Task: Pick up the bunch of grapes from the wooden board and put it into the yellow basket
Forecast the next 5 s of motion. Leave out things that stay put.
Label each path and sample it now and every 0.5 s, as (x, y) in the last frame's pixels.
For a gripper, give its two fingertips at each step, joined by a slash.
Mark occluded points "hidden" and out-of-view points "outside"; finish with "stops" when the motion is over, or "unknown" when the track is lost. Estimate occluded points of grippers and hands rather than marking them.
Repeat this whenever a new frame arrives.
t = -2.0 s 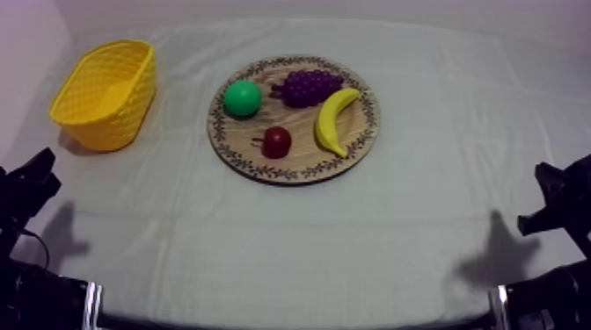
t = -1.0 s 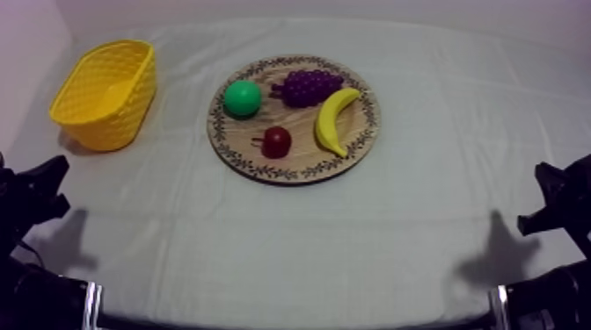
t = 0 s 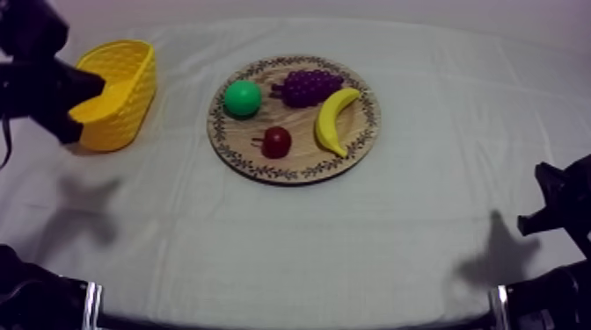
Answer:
purple grape bunch: (307, 89) (307, 89) (307, 89) (307, 89) (307, 89) (307, 89) (307, 89) (307, 89) (307, 89) (305, 75) (297, 45)
robot's left gripper: (97, 95)/(98, 95) (185, 47)/(185, 47) (272, 35)/(272, 35) (314, 36)/(315, 38) (298, 32)/(315, 65) (287, 43)/(308, 84) (291, 59)/(311, 99) (294, 71)/(314, 110) (295, 81)/(312, 109) (291, 68)/(309, 96) (282, 40)/(308, 69)

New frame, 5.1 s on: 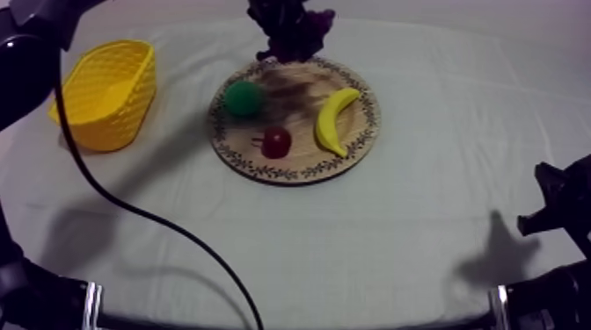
purple grape bunch: (295, 39) (207, 16) (140, 23) (109, 42) (88, 61) (103, 85) (106, 101) (111, 107) stops
robot's left gripper: (275, 35)/(303, 62) (188, 17)/(222, 32) (98, 23)/(132, 26) (57, 42)/(90, 40) (75, 70)/(107, 69) (89, 88)/(121, 90) (82, 83)/(126, 85) (68, 55)/(104, 55) (52, 47)/(69, 47) (36, 88)/(41, 88) (46, 149)/(46, 149)

